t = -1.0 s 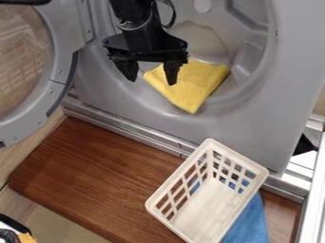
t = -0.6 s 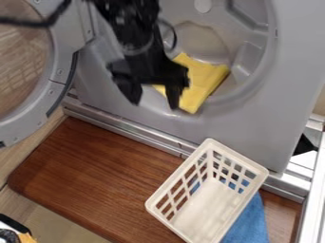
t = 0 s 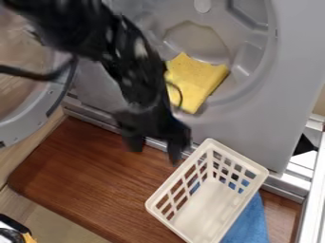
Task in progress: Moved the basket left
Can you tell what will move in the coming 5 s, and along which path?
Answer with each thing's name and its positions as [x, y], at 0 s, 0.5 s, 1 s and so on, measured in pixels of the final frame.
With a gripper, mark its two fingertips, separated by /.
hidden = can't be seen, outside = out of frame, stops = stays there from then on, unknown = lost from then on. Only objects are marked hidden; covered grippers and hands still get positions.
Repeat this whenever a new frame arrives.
white plastic basket: [207, 195] [207, 195] [207, 194] [204, 196] [193, 187] [172, 162] [148, 145] [120, 140] [111, 147] [106, 158] [105, 162]
black robot gripper: [136, 151]/[175, 162] [150, 178]/[184, 190] [161, 187]/[179, 197] [163, 194]/[174, 202] [151, 189]/[163, 195] [128, 167]/[141, 172] [105, 153]/[118, 158] [82, 152]/[95, 155] [76, 163]/[89, 166] [68, 171]/[84, 173] [63, 167]/[90, 164]

